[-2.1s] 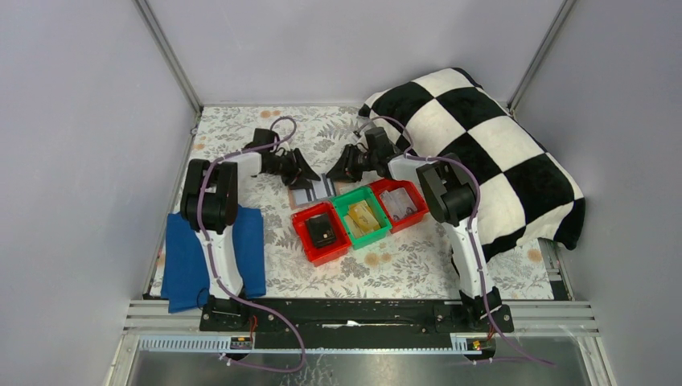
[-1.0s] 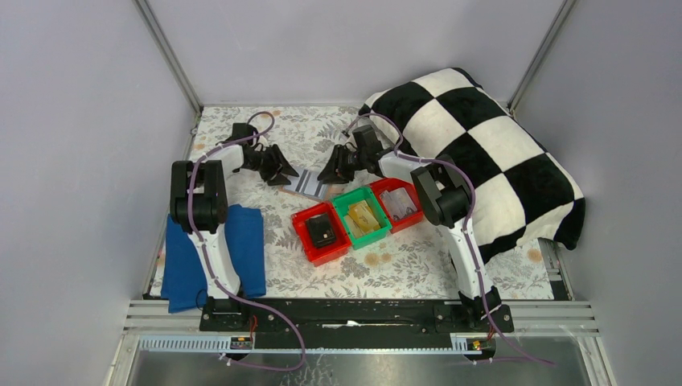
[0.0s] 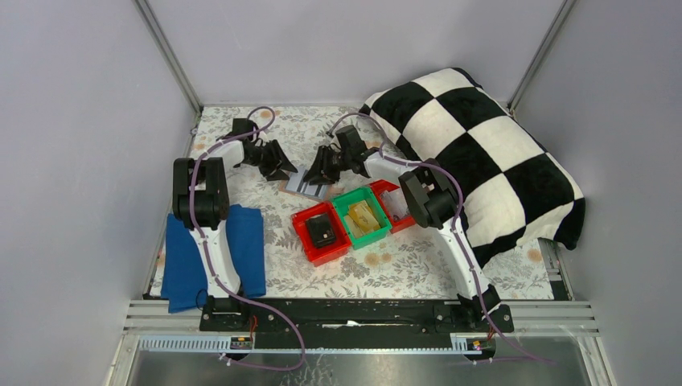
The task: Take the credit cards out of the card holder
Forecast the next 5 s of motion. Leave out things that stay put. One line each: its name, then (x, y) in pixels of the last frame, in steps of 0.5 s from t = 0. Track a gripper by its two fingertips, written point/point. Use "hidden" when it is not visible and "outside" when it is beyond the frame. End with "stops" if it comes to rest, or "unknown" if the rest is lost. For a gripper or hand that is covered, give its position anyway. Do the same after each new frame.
robot's left gripper: (291, 178)/(298, 171) (296, 178)/(303, 172) (301, 181)/(308, 175) (303, 183)/(310, 177) (304, 185)/(312, 179) (310, 187)/(317, 183) (303, 182)/(312, 177) (302, 180)/(311, 175) (300, 180)/(309, 175) (299, 181)/(308, 176) (303, 172)/(312, 167)
robot's right gripper: (303, 179)/(309, 182) (306, 179)/(311, 182) (315, 179)/(318, 181) stops

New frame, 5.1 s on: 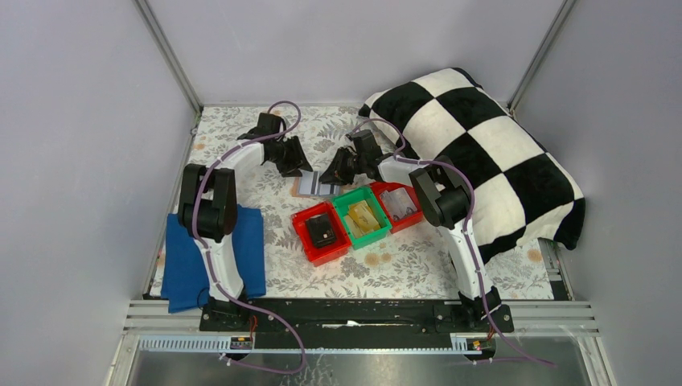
silver credit card with black stripe: (309, 183) (309, 183) (309, 183) (312, 183) (314, 183) (315, 183) (317, 182) (319, 180) (321, 177) (343, 170) (383, 179)
robot's left gripper: (303, 174)/(312, 170) (303, 179)/(312, 174) (303, 181)/(312, 176) (306, 182)/(315, 177) (307, 182)/(317, 178) (306, 182)/(315, 177) (306, 182)/(314, 177) (300, 180)/(308, 175) (305, 174)/(312, 168) (290, 155)/(298, 148) (292, 161)/(299, 154)
robot's right gripper: (319, 179)/(322, 180) (319, 178)/(322, 180) (319, 179)/(322, 181) (319, 179)/(322, 181) (323, 181)/(323, 182) (325, 181)/(325, 181) (331, 180)/(331, 180) (332, 171)/(332, 171) (327, 173)/(327, 173) (341, 158)/(341, 158) (394, 166)/(394, 166)

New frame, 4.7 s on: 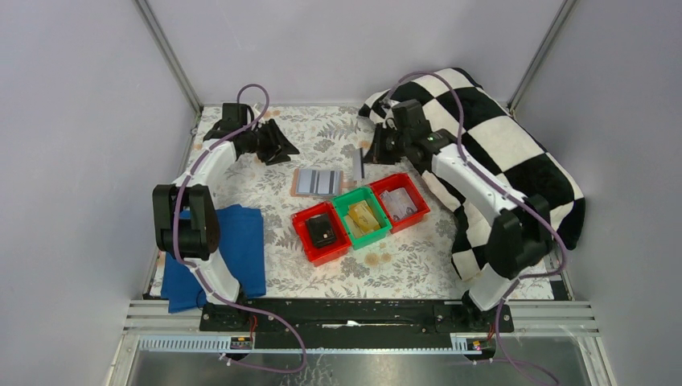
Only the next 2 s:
silver credit card with black stripe: (358, 163) (406, 193) (402, 203) stops
robot's left gripper: (291, 158)/(299, 151) (294, 162)/(302, 156) (296, 165)/(304, 159) (299, 166)/(307, 160) (302, 169)/(311, 163)
robot's right gripper: (365, 159)/(365, 159) (407, 179)/(407, 179) (402, 196)/(402, 196) (382, 189)/(394, 184) (360, 172)/(377, 171)

